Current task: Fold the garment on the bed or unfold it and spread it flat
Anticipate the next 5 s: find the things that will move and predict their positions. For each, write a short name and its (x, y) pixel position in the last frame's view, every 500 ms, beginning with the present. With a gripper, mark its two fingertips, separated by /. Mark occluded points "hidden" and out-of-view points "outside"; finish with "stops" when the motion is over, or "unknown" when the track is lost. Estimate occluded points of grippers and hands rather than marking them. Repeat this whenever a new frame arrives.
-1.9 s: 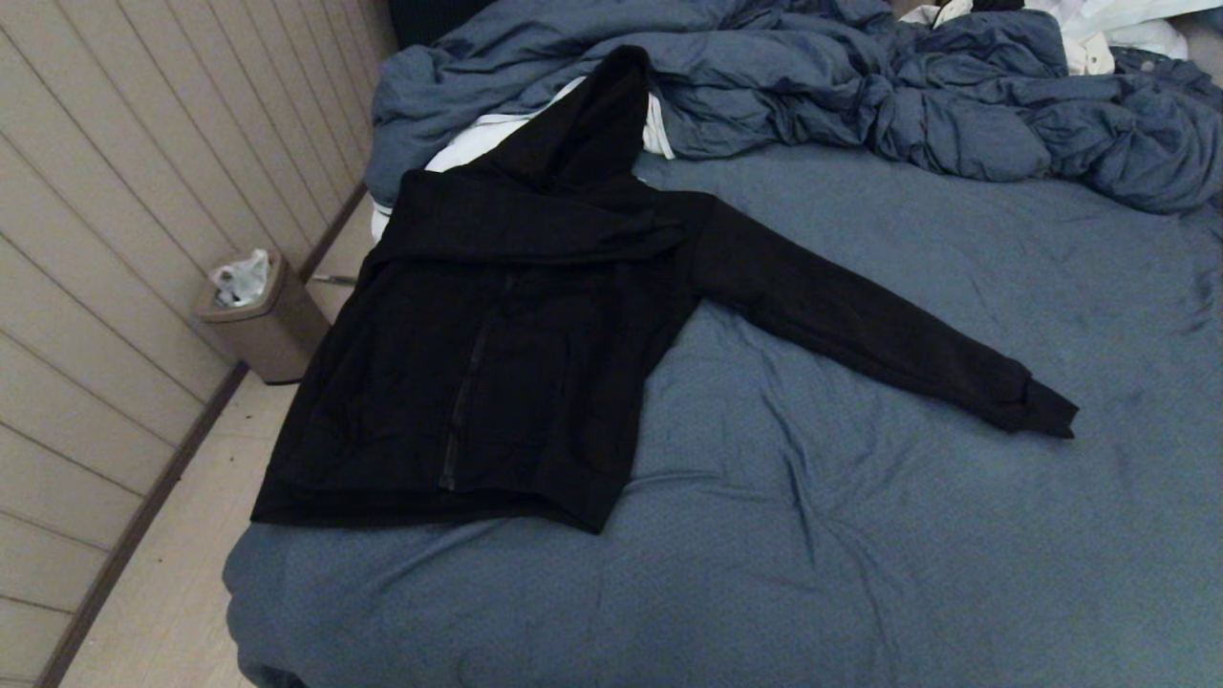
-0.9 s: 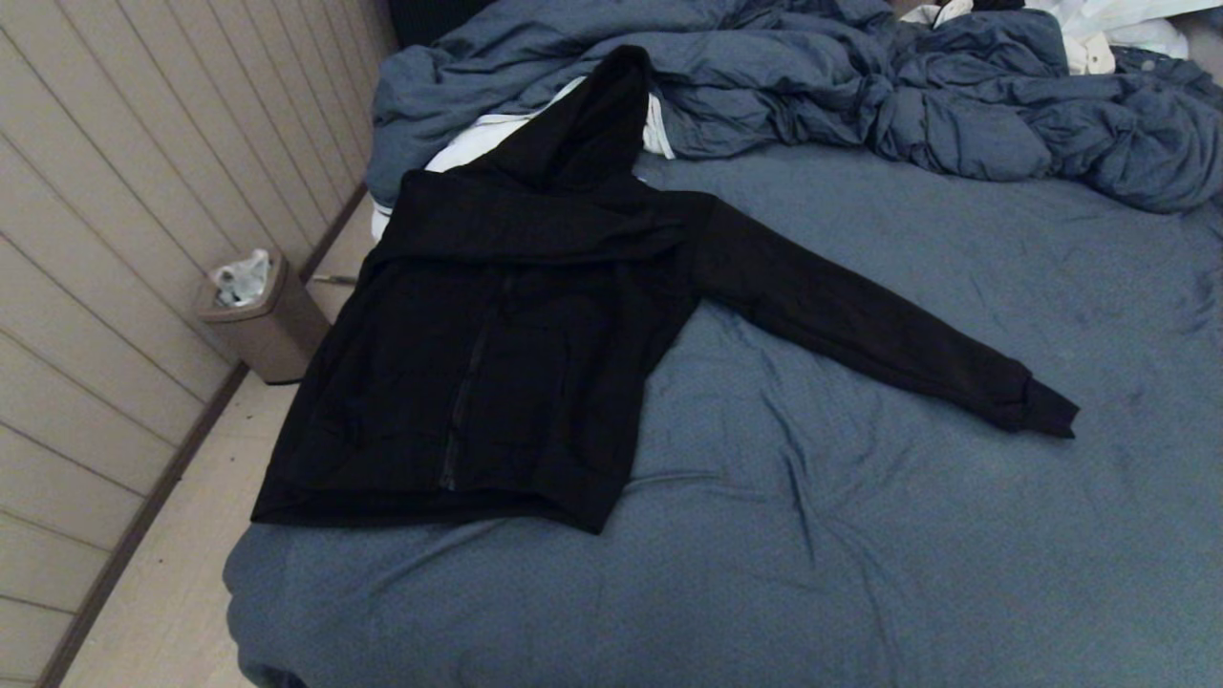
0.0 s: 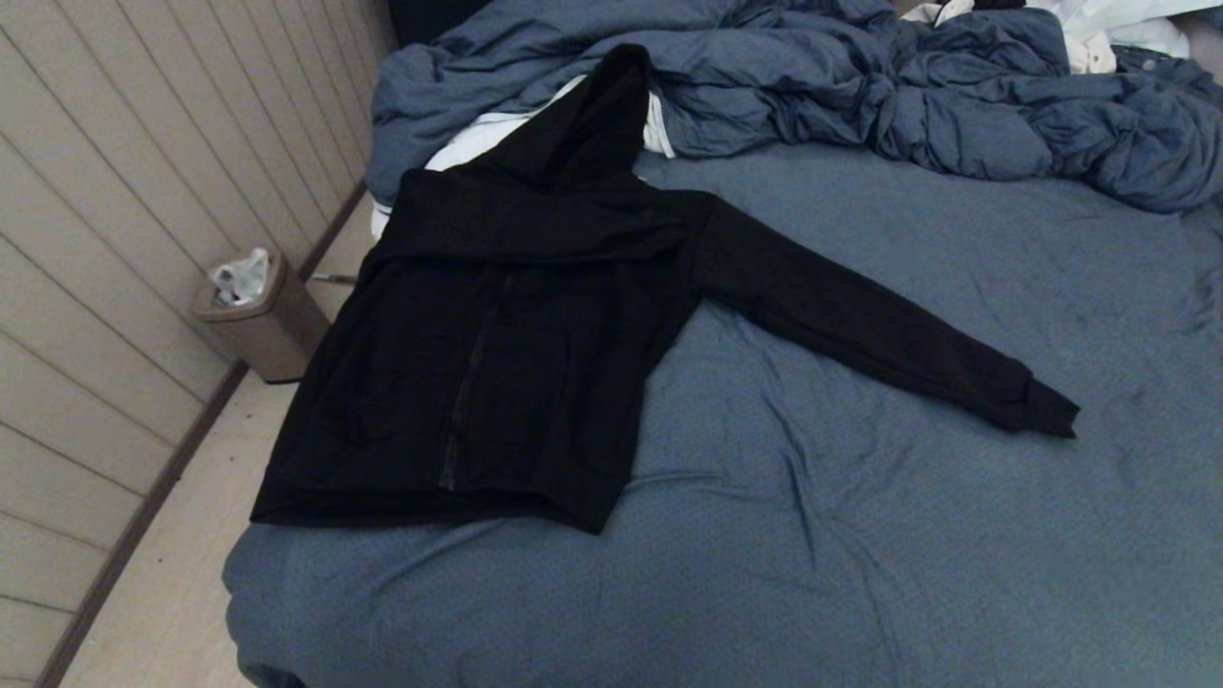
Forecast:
robot's left gripper: outside (202, 460)/(204, 459) (211, 481)/(238, 457) (196, 492)/(234, 456) (249, 499)/(289, 462) (282, 478)/(320, 437) (296, 475)/(334, 434) (280, 462)/(311, 415) (294, 476)/(325, 429) (306, 464)/(321, 441) (315, 457)/(316, 454)
robot's right gripper: outside (855, 407)/(858, 408) (774, 428)/(777, 429) (771, 411)/(774, 412) (770, 410)/(773, 411) (774, 416)/(777, 417) (776, 417)/(778, 418) (773, 417)/(775, 418) (774, 413)/(777, 414) (775, 413)/(778, 414) (762, 422)/(764, 423)

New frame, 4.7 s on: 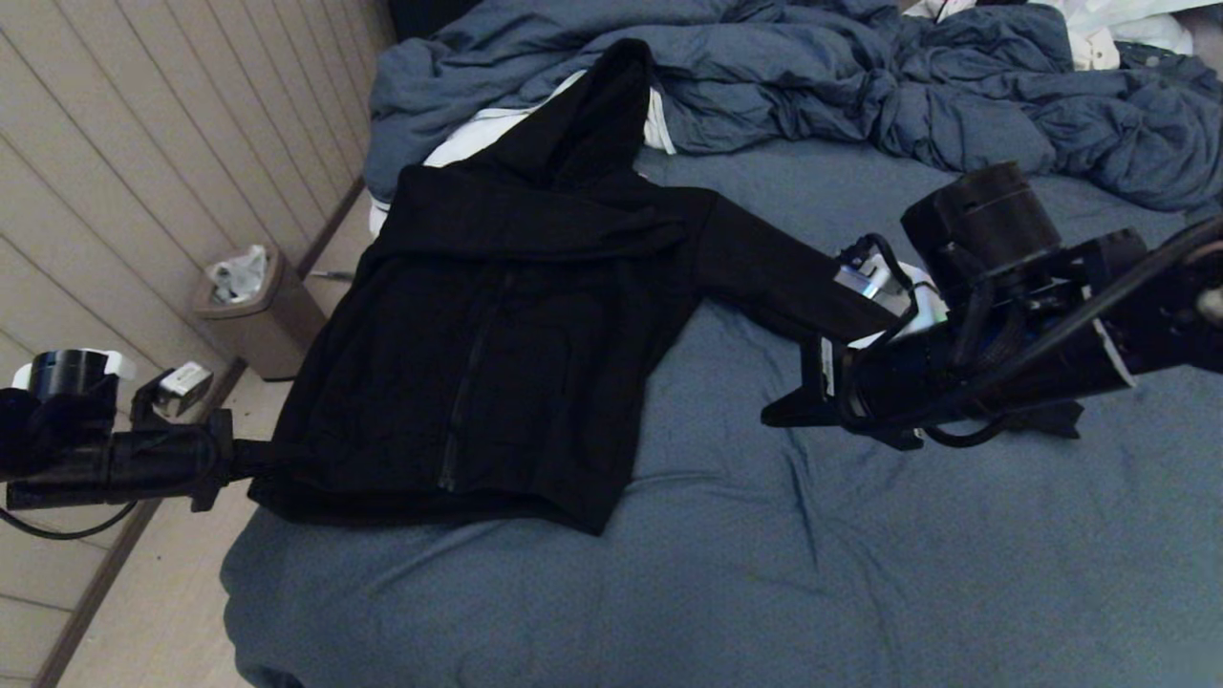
black zip-up hoodie: (554, 321) (554, 321) (554, 321) (554, 321) (554, 321) (554, 321) (554, 321) (554, 321) (554, 321) (554, 336) (558, 384)
robot's left gripper: (314, 454)/(315, 452) (315, 461)/(316, 459) (316, 467)/(317, 465) (316, 469)/(318, 467) (318, 470)/(319, 468) (322, 472)/(323, 470) (323, 472)/(325, 470) (323, 472)/(325, 470) (323, 473)/(325, 471) (326, 484)/(327, 483) (319, 567)/(321, 566)
robot's right gripper: (774, 413)/(777, 414) (739, 465)/(742, 466) (672, 530)/(700, 534) (619, 506)/(684, 516) (570, 491)/(644, 502) (563, 484)/(640, 494) (556, 470)/(634, 483) (560, 470)/(638, 481) (595, 473)/(608, 475) (609, 481)/(614, 482) (687, 553)/(692, 553)

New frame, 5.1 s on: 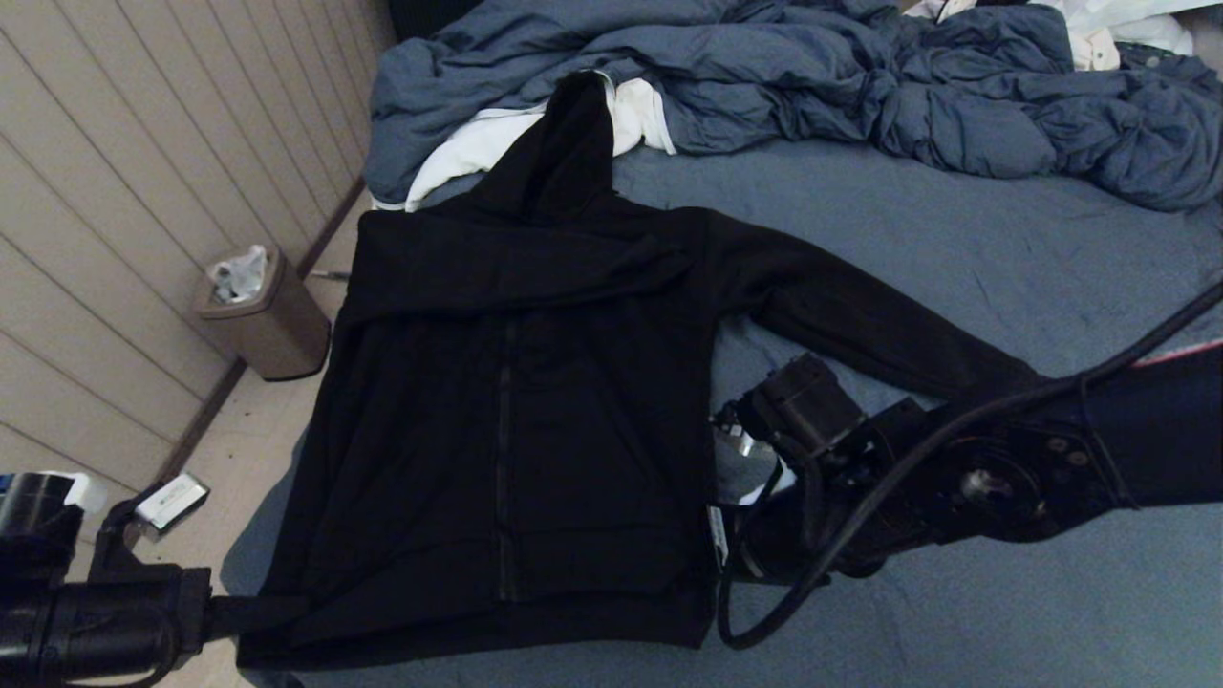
black zip-up hoodie: (560, 403) (562, 428) stops
robot's left gripper: (316, 605)/(318, 604) (305, 685)/(306, 685) outside/(313, 685) (250, 613)/(282, 594) (268, 538)/(292, 501) (275, 545)/(300, 504) (277, 544)/(300, 502) (282, 467)/(297, 439) (305, 433)/(306, 432) (306, 446)/(307, 445) (307, 451)/(308, 450)
robot's right gripper: (704, 569)/(709, 569) (742, 621)/(747, 621) (741, 623)/(747, 623) (737, 622)/(743, 622) (727, 615)/(733, 615) (704, 614)/(760, 609) (752, 609)/(832, 601) (848, 505)/(935, 516) (919, 427)/(1011, 462) (1018, 401)/(1113, 450) (1093, 407)/(1127, 427)

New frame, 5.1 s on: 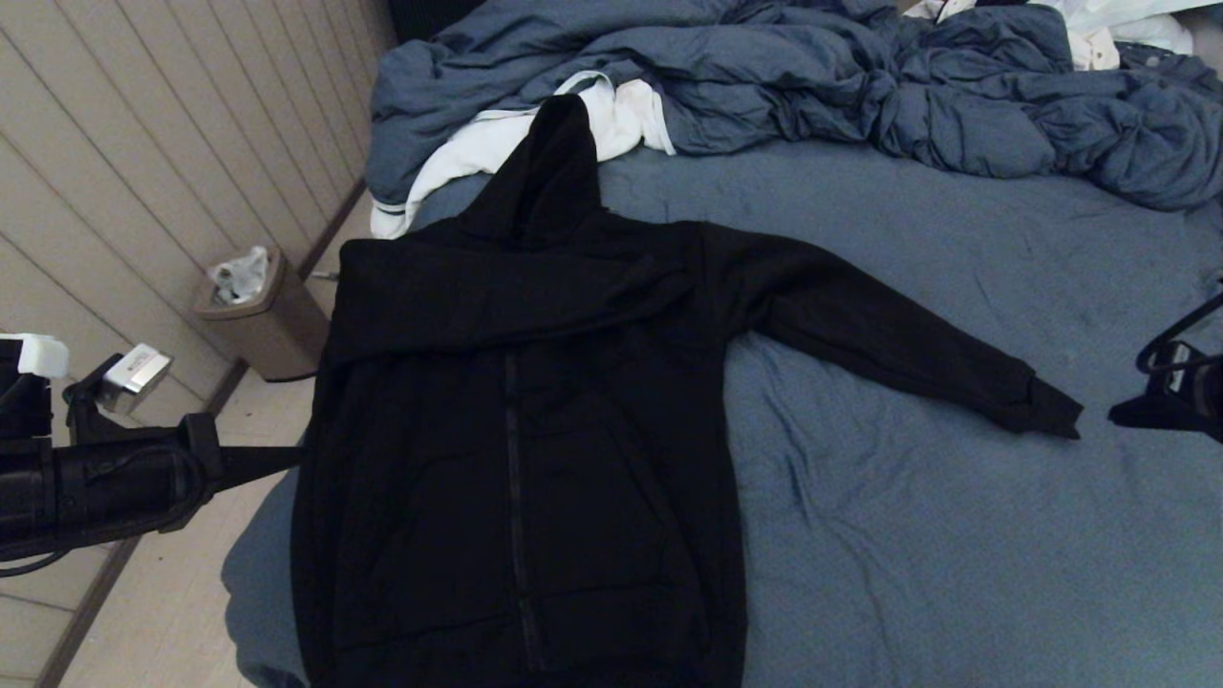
robot's left gripper: (307, 452)/(308, 451) (308, 457)/(309, 456) (308, 458)/(309, 457) (310, 461)/(311, 459) (316, 463)/(317, 462) (321, 467)/(322, 466) stops
robot's right gripper: (1110, 414)/(1124, 423) (1148, 425)/(1151, 428) (1114, 411)/(1170, 445) (1063, 403)/(1130, 449) (1024, 396)/(1092, 444) (1003, 395)/(1069, 443) (992, 391)/(1059, 438) (993, 394)/(1059, 440) (1016, 407)/(1034, 420) (1006, 356)/(1010, 359) (899, 272)/(902, 274)

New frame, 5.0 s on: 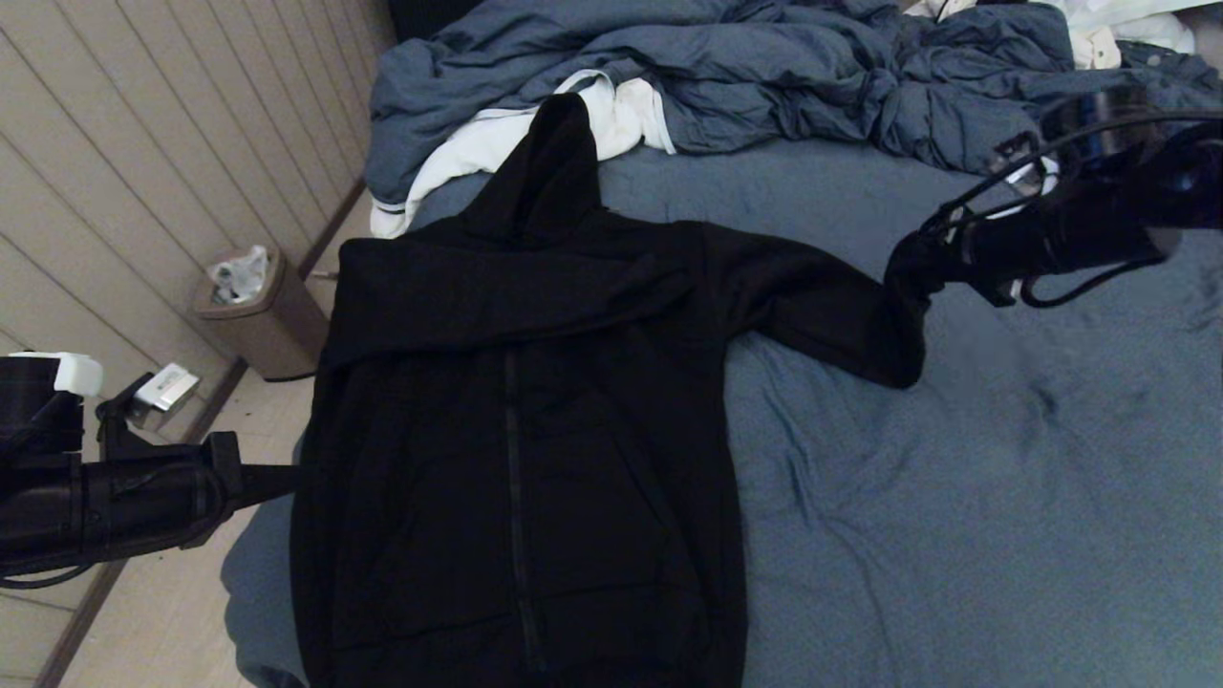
black zip-up hoodie: (556, 424) (549, 425) (542, 426) (535, 426) stops
robot's right gripper: (899, 272)/(902, 274) (787, 201)/(791, 203) (666, 215)/(672, 217) (607, 254)/(613, 255) (555, 262)/(561, 262) (522, 296)/(557, 295) (509, 294)/(577, 291) (573, 288)/(629, 292) (658, 338)/(739, 352) (701, 402)/(784, 418) (738, 455)/(811, 460)

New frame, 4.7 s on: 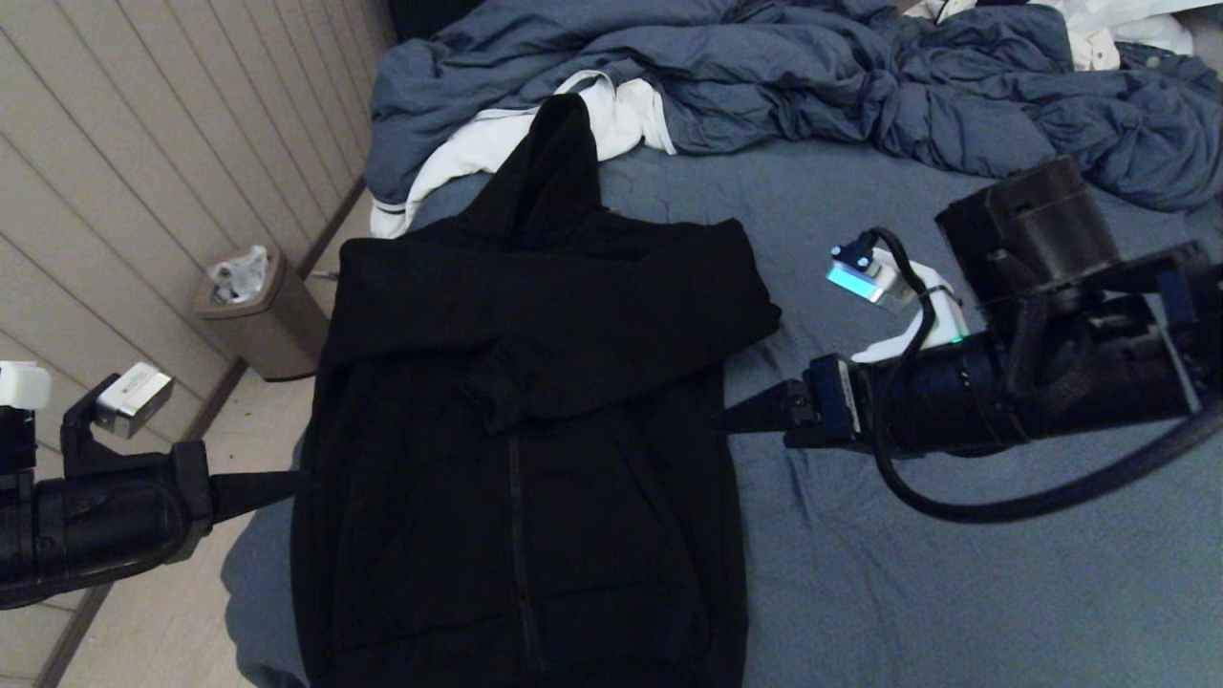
robot's left gripper: (319, 474)/(320, 473) (322, 477)/(323, 476) (323, 479)/(324, 478) (335, 487)/(336, 486) (355, 526)/(356, 525) (354, 548)/(357, 546) (339, 588)/(368, 570) (303, 676)/(351, 658) (292, 667)/(350, 648) (292, 616)/(353, 596) (314, 643)/(373, 624)
robot's right gripper: (720, 423)/(797, 435) (743, 461)/(813, 463) (768, 464)/(817, 464) (769, 494)/(771, 494) (750, 537)/(753, 537) (739, 561)/(759, 558) (717, 582)/(769, 567) (708, 590)/(772, 572) stops

